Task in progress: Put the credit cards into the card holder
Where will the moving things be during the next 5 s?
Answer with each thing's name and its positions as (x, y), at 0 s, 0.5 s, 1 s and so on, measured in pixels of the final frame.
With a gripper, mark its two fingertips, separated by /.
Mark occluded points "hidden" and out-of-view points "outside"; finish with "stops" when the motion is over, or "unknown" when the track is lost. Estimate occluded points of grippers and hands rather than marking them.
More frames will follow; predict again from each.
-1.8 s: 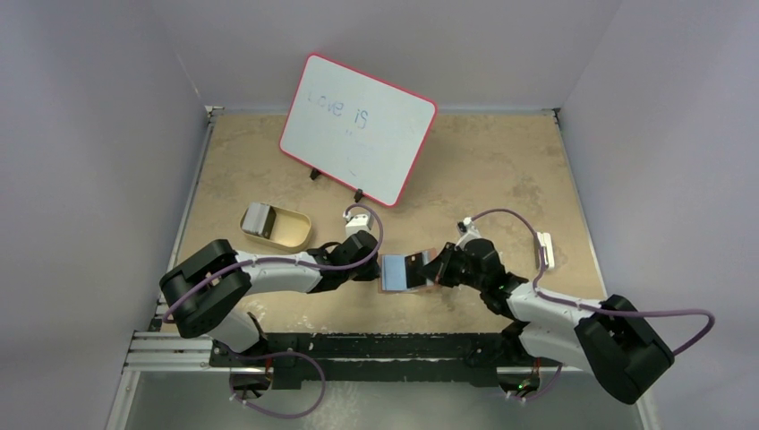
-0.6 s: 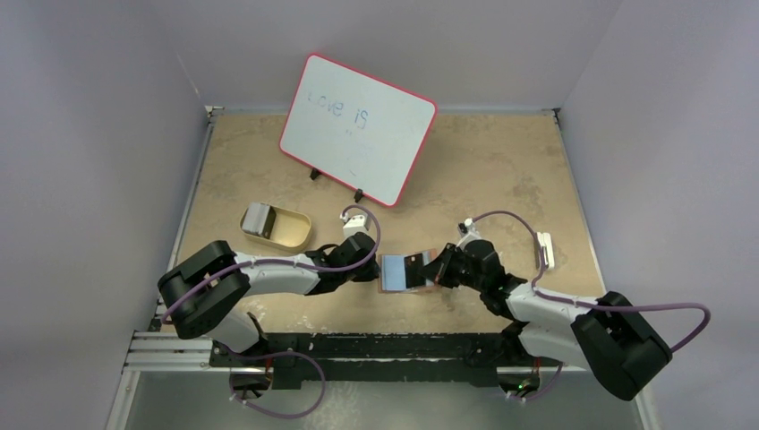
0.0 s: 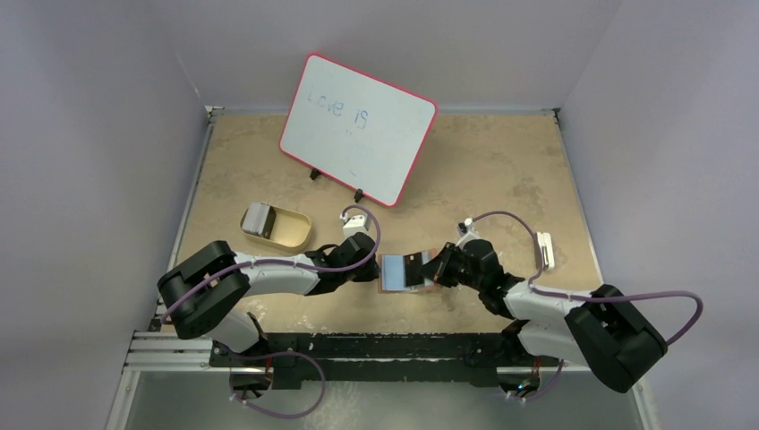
black credit card: (414, 270) (411, 270) (406, 270) (401, 270) (399, 269) (397, 268) (395, 266) (397, 267) (398, 266) stops
robot's left gripper: (378, 270)/(379, 270) (378, 271)/(379, 271) (378, 270)/(379, 270) (378, 270)/(379, 270) (380, 268)/(381, 268) (378, 265)/(379, 265) (359, 265)/(372, 263) (368, 268)/(383, 265) (379, 265)/(390, 262) (380, 262)/(387, 261) (385, 253)/(386, 253)
robot's right gripper: (417, 270)/(417, 270) (416, 269)/(420, 270) (414, 269)/(420, 270) (405, 273)/(407, 273) (400, 265)/(410, 265) (401, 264)/(405, 264) (406, 260)/(411, 260) (408, 265)/(412, 266) (406, 265)/(409, 266) (410, 270)/(414, 271) (412, 262)/(415, 263)

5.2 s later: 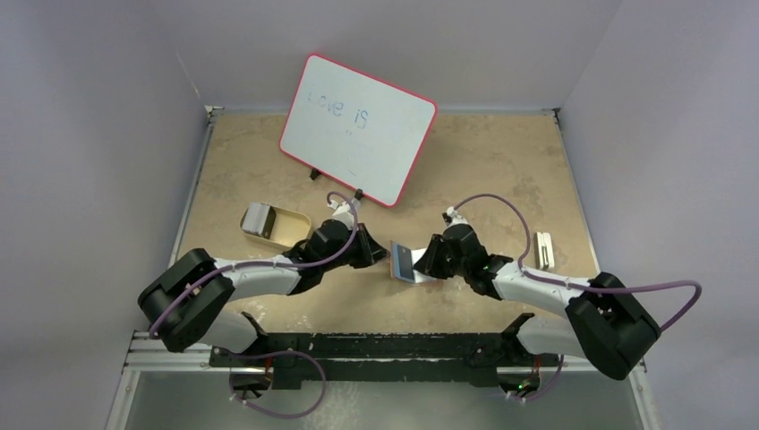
robot's right gripper: (415, 266)/(417, 266) (411, 266)/(413, 267) (407, 264)/(414, 265) (391, 262)/(404, 264) (390, 266)/(404, 268) (387, 266)/(400, 268) (384, 265)/(397, 266) (396, 264)/(412, 266) (399, 262)/(421, 264) stops

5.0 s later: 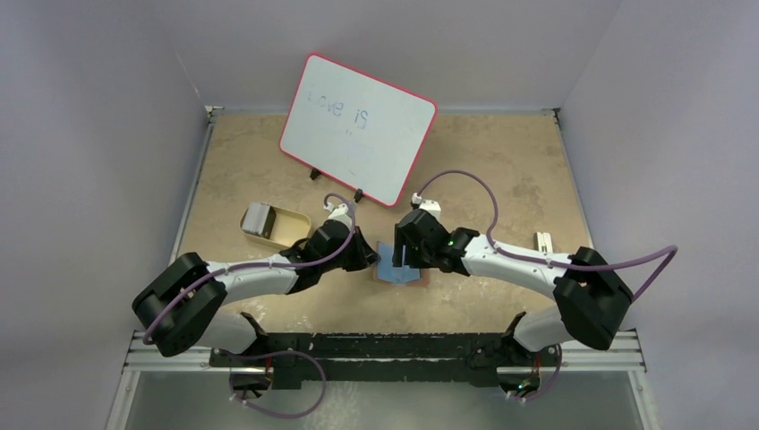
robot's left gripper: (378, 257)/(379, 257) (378, 257)/(379, 257) (378, 257)/(379, 257) (375, 261)/(376, 261) (375, 262)/(377, 262) (361, 246)/(370, 245) (293, 212)/(318, 210) (245, 218)/(270, 218) (248, 219)/(269, 221) (251, 218)/(261, 219) (255, 217)/(258, 217)
robot's right gripper: (395, 259)/(417, 259) (397, 259)/(418, 259) (398, 259)/(418, 259) (394, 264)/(420, 265) (380, 267)/(399, 266) (388, 264)/(401, 264) (388, 263)/(409, 264) (385, 263)/(405, 263) stops

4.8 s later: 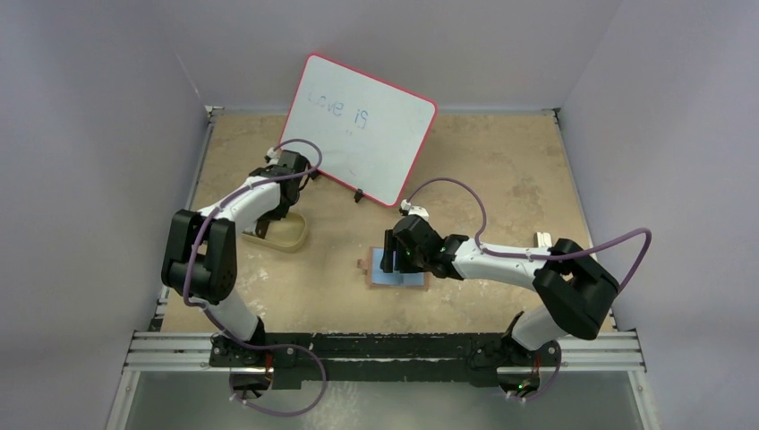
black credit card: (263, 226) (263, 226) (264, 222) (309, 227) (354, 232) (375, 242) (383, 254) (391, 267) (393, 267) (396, 266) (400, 264)
robot's left gripper: (253, 217)/(259, 217) (261, 218)/(262, 218) (267, 214)/(268, 214) (297, 205)/(298, 205) (347, 228)/(348, 227) (375, 249)/(375, 249) (383, 262)/(384, 261) (385, 266)/(386, 265) (388, 266)/(388, 265) (392, 266)/(392, 266) (394, 264)/(397, 263)
robot's right gripper: (382, 265)/(402, 264) (382, 264)/(402, 263) (381, 263)/(401, 263) (378, 266)/(397, 266) (391, 266)/(407, 266) (411, 257)/(419, 258) (421, 267)/(428, 268) stops

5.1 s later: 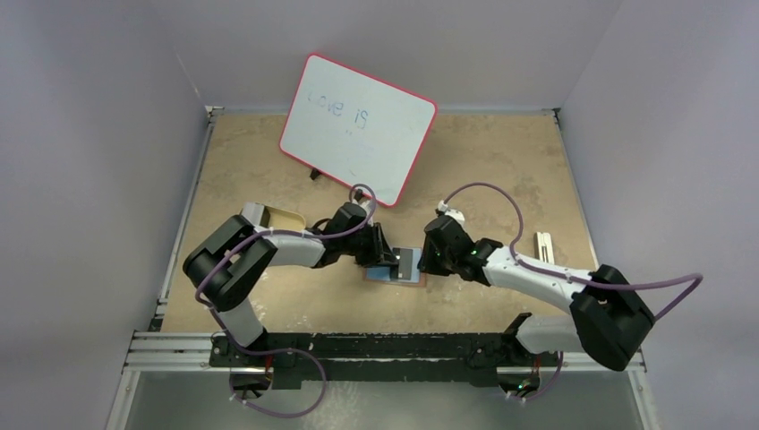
robot's left gripper: (392, 262)/(397, 261) (389, 260)/(395, 258) (395, 262)/(399, 262) (395, 257)/(404, 256) (370, 239)/(387, 239) (294, 207)/(317, 208) (258, 207)/(279, 208) (248, 220)/(265, 222) (248, 218)/(260, 220) (250, 217)/(258, 218) (255, 214)/(257, 214)
robot's right gripper: (419, 265)/(426, 266) (425, 268)/(430, 269) (420, 267)/(424, 267) (427, 266)/(431, 267) (418, 251)/(423, 252) (406, 248)/(412, 249) stops

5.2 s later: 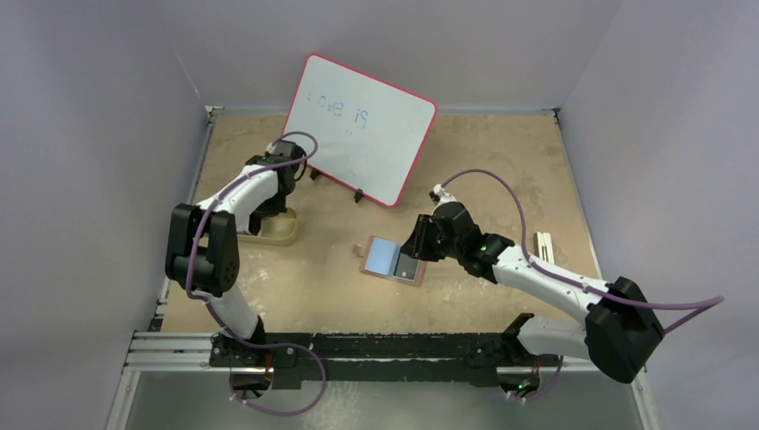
black credit card: (256, 222) (283, 214) (330, 204) (372, 210) (382, 214) (382, 219) (393, 245) (403, 256) stops
robot's left gripper: (260, 216)/(260, 216) (283, 206)/(283, 206) (341, 197)/(341, 197) (368, 211)/(368, 211) (375, 214)/(375, 213) (373, 221)/(376, 218) (341, 243)/(355, 238) (350, 254)/(364, 250) (360, 258)/(361, 257) (361, 260)/(362, 260) (361, 264)/(363, 264)
robot's right gripper: (402, 249)/(407, 249) (400, 241)/(406, 242) (394, 230)/(399, 230) (386, 215)/(393, 215) (390, 211)/(393, 212) (392, 216)/(392, 216) (401, 243)/(401, 243) (411, 250)/(411, 250) stops

